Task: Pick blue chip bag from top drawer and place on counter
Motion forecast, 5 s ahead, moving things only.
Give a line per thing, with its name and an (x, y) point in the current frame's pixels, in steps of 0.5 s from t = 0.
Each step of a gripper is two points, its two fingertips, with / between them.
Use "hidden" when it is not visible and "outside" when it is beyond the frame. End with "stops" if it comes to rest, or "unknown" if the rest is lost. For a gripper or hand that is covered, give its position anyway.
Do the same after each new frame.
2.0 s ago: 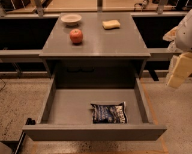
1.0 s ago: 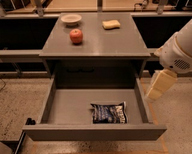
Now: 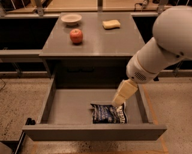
blue chip bag: (109, 114) (109, 114) (109, 114) (109, 114) (109, 114) (109, 114) (109, 114) (109, 115) (109, 116) (107, 117) (102, 118)
robot gripper: (115, 105)/(127, 70) (115, 105)/(127, 70) (108, 106)/(121, 75) (99, 107)/(113, 81) (93, 108)/(107, 85) (90, 112)/(104, 90) (91, 118)/(104, 98) (92, 125)/(105, 104) (92, 126)/(105, 106) (91, 127)/(104, 109) (91, 126)/(100, 112)

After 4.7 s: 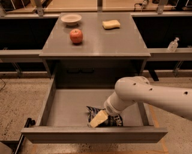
blue chip bag: (105, 118) (102, 117) (102, 115) (100, 114) (99, 109) (99, 103) (100, 94) (104, 76) (110, 56) (114, 38) (115, 23)
robot gripper: (91, 127)/(103, 110) (93, 123)/(100, 111) (98, 115)/(98, 110) (97, 112)/(97, 108) (97, 106)/(96, 103) (97, 99)/(97, 96) (98, 90)/(98, 87) (104, 72)/(104, 69) (110, 51)/(111, 49) (115, 32)/(115, 30) (116, 17)/(117, 14)

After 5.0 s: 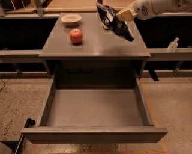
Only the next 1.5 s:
blue chip bag: (115, 23) (114, 24) (113, 24) (108, 74)
robot gripper: (116, 17)/(117, 14) (115, 18)/(116, 15) (114, 19)/(115, 16) (109, 27)/(118, 15)

